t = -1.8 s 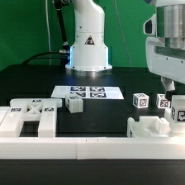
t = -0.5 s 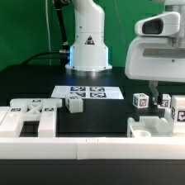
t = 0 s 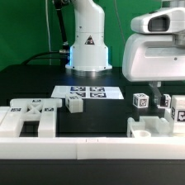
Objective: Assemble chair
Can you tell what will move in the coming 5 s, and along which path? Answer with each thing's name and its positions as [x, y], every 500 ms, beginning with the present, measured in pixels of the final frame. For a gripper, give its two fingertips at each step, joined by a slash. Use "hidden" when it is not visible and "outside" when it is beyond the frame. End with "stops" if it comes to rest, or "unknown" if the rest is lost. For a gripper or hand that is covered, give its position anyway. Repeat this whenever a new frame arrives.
gripper: [163, 105]/outside [172, 104]/outside [173, 104]/outside [175, 103]/outside [178, 103]/outside [173, 100]/outside [169, 100]/outside [166, 103]/outside [166, 105]/outside [167, 105]/outside [175, 105]/outside

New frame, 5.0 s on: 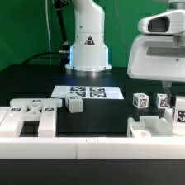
gripper: [175, 105]/outside [175, 105]/outside [177, 105]/outside [179, 105]/outside [171, 102]/outside [167, 105]/outside [165, 107]/outside [165, 108]/outside [174, 107]/outside stops

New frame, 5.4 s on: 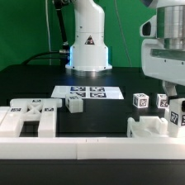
gripper: [176, 106]/outside [177, 106]/outside [168, 104]/outside [163, 105]/outside [162, 107]/outside [166, 108]/outside [172, 108]/outside [173, 107]/outside [177, 107]/outside [180, 106]/outside [173, 104]/outside

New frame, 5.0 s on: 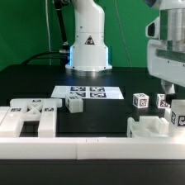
gripper: [173, 104]/outside [166, 105]/outside [162, 106]/outside [169, 108]/outside [172, 107]/outside [173, 106]/outside [175, 106]/outside [178, 105]/outside [172, 103]/outside [166, 105]/outside [163, 107]/outside

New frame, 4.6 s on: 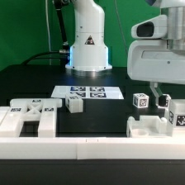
white chair leg: [179, 119] [179, 119] [179, 119] [176, 120] [169, 119] [166, 119] stops
white chair seat: [156, 132] [156, 132] [156, 132] [154, 132] [149, 131] [147, 131] stops
gripper: [165, 106]/outside [162, 108]/outside [165, 109]/outside [170, 108]/outside [161, 107]/[177, 109] [150, 104]/outside [140, 96]/[178, 98] [138, 94]/[174, 95] [121, 91]/[154, 89] [102, 95]/[126, 90] [93, 96]/[118, 91]

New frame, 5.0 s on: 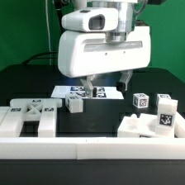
gripper: [93, 96]/[118, 91] [73, 95]/[100, 92] [68, 95]/[95, 91] [68, 95]/[95, 92] [61, 94]/[87, 92] [61, 95]/[88, 93] [64, 98]/[90, 95] [64, 98]/[90, 95] [64, 102]/[90, 99] [64, 104]/[89, 101] [71, 103]/[82, 102]

